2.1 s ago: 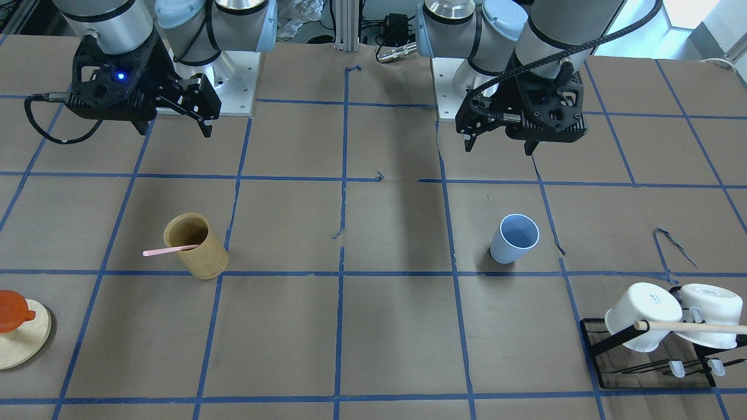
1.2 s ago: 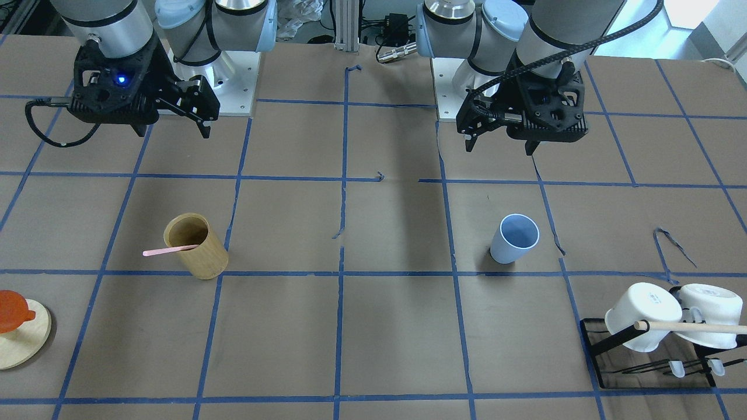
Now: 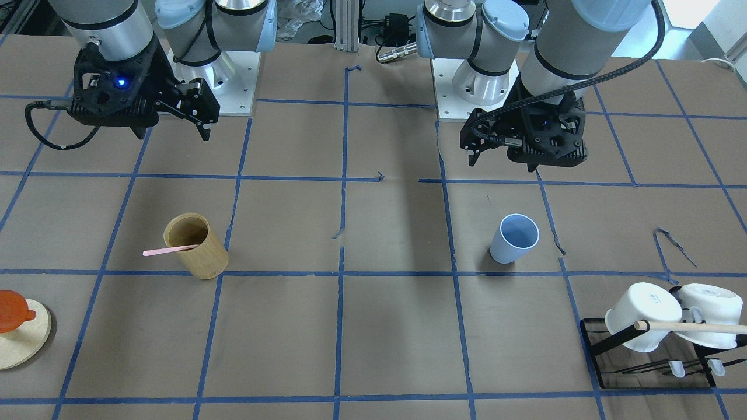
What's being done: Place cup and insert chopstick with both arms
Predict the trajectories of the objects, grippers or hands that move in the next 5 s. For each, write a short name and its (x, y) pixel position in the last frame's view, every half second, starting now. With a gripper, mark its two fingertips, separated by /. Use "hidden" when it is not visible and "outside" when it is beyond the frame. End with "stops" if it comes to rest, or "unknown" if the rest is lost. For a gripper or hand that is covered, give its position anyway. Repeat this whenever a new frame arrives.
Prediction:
light blue cup: (514, 238) (514, 238) (514, 238) (514, 244) (493, 260) (438, 290) (383, 320) (363, 329) (347, 335) (337, 338) (337, 338)
robot's left gripper: (527, 166)/(473, 161) (535, 218)/(485, 214) (522, 232)/(483, 232) (502, 235)/(495, 235) (499, 258)/(496, 259) (430, 272)/(428, 273) (369, 308)/(367, 309) (341, 338)/(339, 339) (332, 335)/(328, 338) (349, 333)/(314, 354) (383, 301)/(328, 315)
robot's right gripper: (205, 137)/(145, 135) (204, 143)/(144, 141) (201, 177)/(141, 176) (201, 216)/(144, 215) (187, 246)/(135, 243) (180, 249)/(142, 247) (172, 250)/(151, 249) (170, 251)/(152, 250) (168, 253)/(150, 252) (162, 255)/(146, 254) (161, 254)/(146, 253)

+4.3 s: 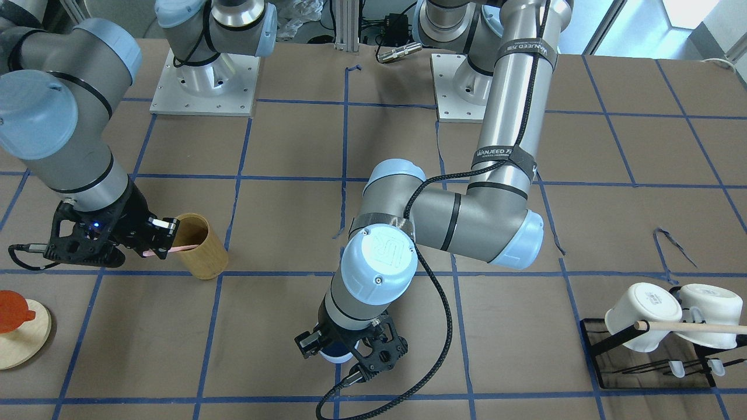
pink chopstick: (174, 250) (174, 249) (174, 249) (174, 248) (173, 246) (171, 237) (164, 214) (213, 228) (268, 248) (303, 271) (307, 301)
robot's left gripper: (340, 332)/(318, 345) (370, 327)/(321, 350) (411, 246)/(354, 250) (469, 182)/(416, 181) (520, 166)/(465, 163) (522, 167)/(467, 160) (515, 165)/(461, 160) stops
robot's right gripper: (163, 255)/(146, 253) (161, 254)/(146, 253) (159, 254)/(147, 253) (155, 254)/(148, 253) (156, 253)/(151, 252) (153, 243)/(146, 243) (144, 214)/(137, 214) (186, 208)/(179, 208) (280, 238)/(274, 240) (321, 277)/(315, 278) (327, 305)/(320, 307)

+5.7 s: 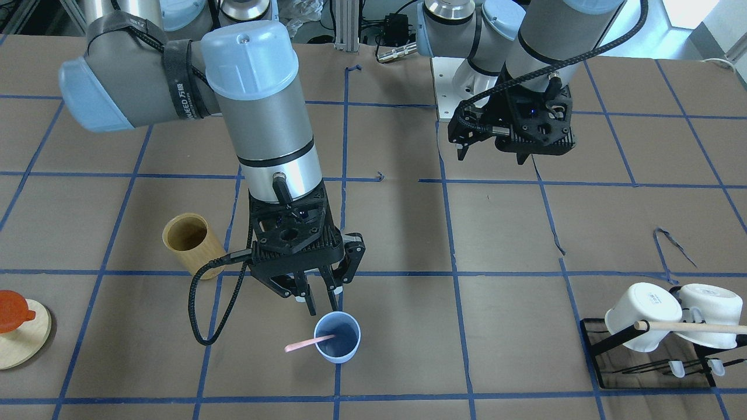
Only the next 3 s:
robot's right gripper: (334, 308)/(318, 312) (343, 272)/(277, 285) (271, 190)/(208, 194) (249, 165)/(190, 164) (225, 159)/(166, 155) (216, 144)/(157, 138) (219, 140)/(161, 135)

